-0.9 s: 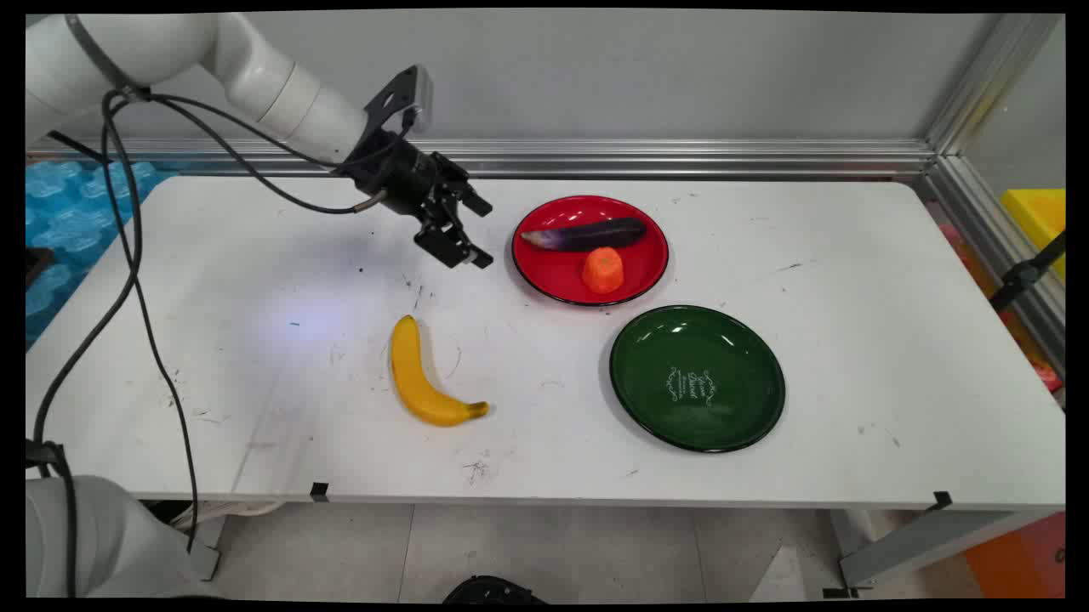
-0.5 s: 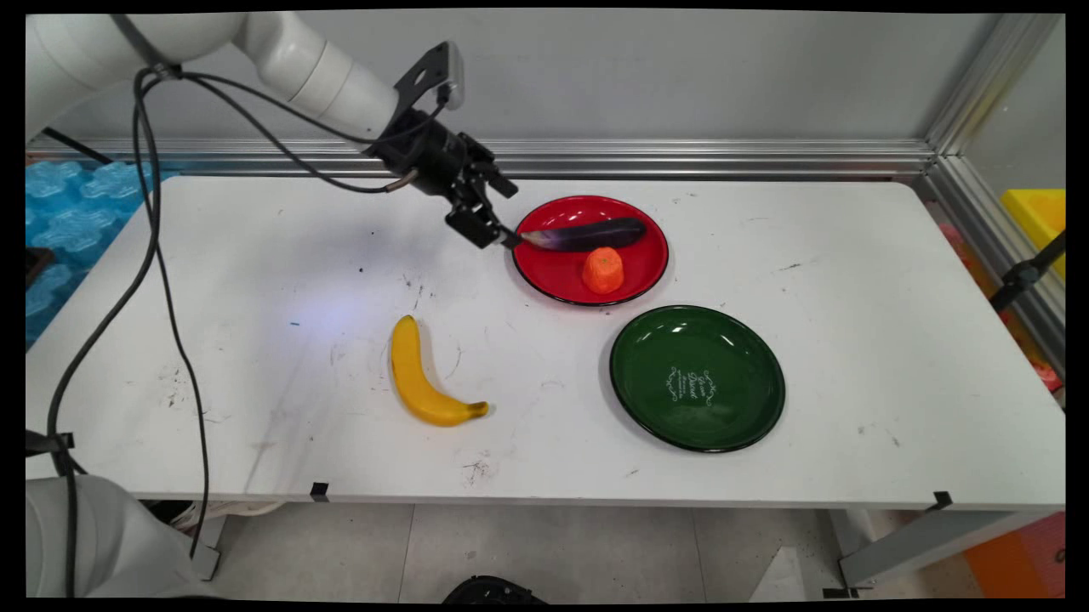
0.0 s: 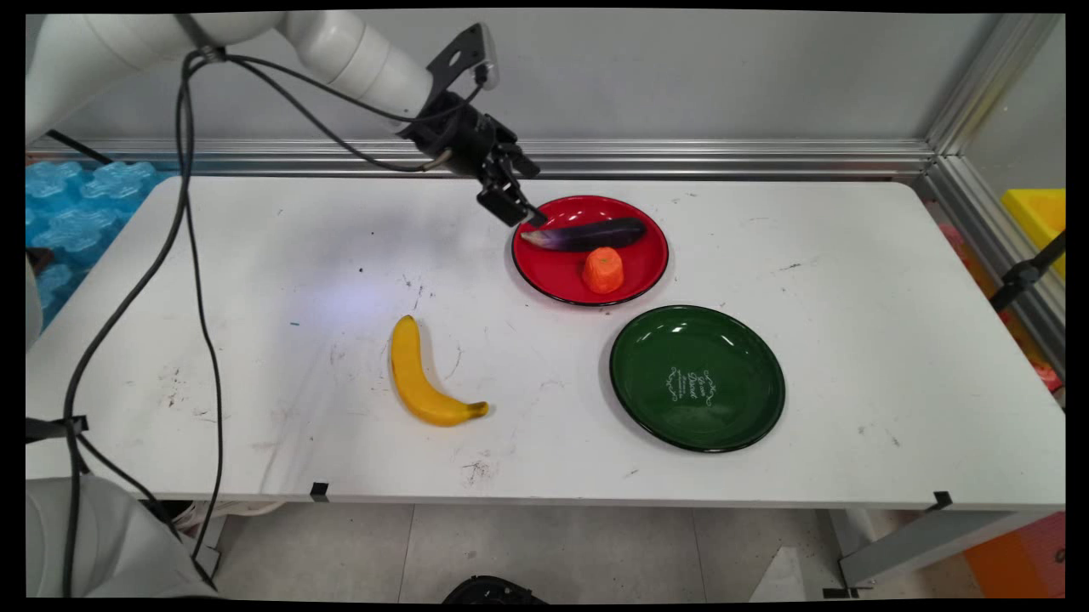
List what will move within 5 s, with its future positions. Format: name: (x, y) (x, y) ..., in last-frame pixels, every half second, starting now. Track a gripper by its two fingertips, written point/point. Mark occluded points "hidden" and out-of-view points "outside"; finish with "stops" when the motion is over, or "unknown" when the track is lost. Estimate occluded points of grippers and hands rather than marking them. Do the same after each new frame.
purple eggplant: (587, 235) (587, 235) (587, 235) (587, 235) (587, 235) (585, 230) (590, 221) (608, 197) (648, 205) (677, 236) (684, 270)
robot gripper: (541, 221)/(536, 172) (563, 215)/(554, 167) (578, 225)/(570, 177) (590, 237)/(586, 188) (593, 244)/(591, 199) (599, 235)/(598, 215) (599, 226)/(600, 207) (620, 202)/(620, 184) (660, 211)/(660, 190) (691, 242)/(691, 219) (700, 277)/(700, 253)

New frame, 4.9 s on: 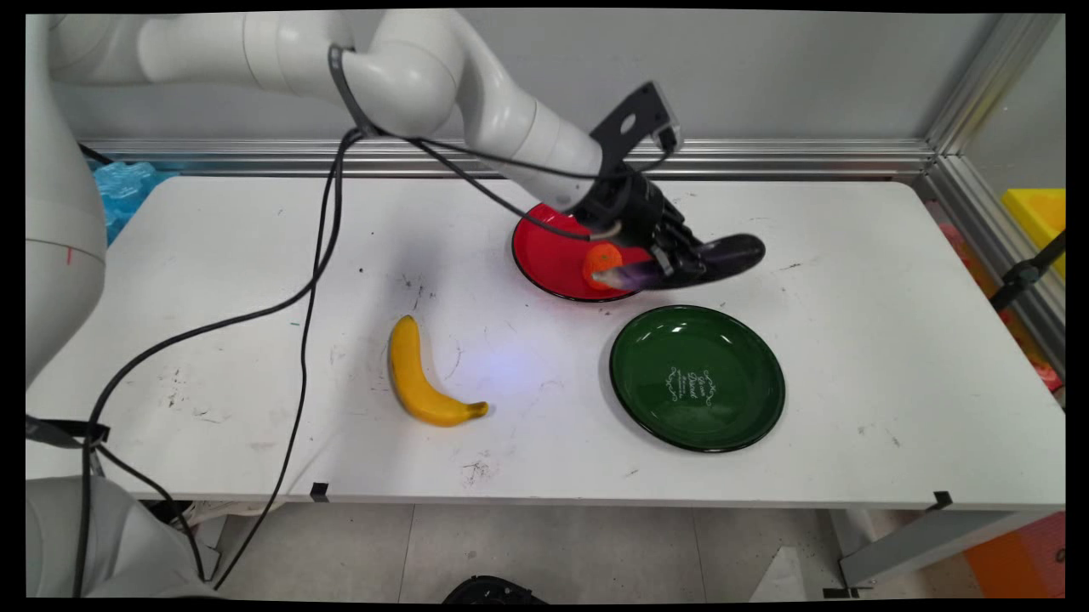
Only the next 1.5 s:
purple eggplant: (684, 265) (684, 303) (691, 319) (698, 333)
robot gripper: (699, 272)/(699, 248) (701, 312)/(701, 288) (708, 329)/(709, 304) (715, 345)/(718, 318)

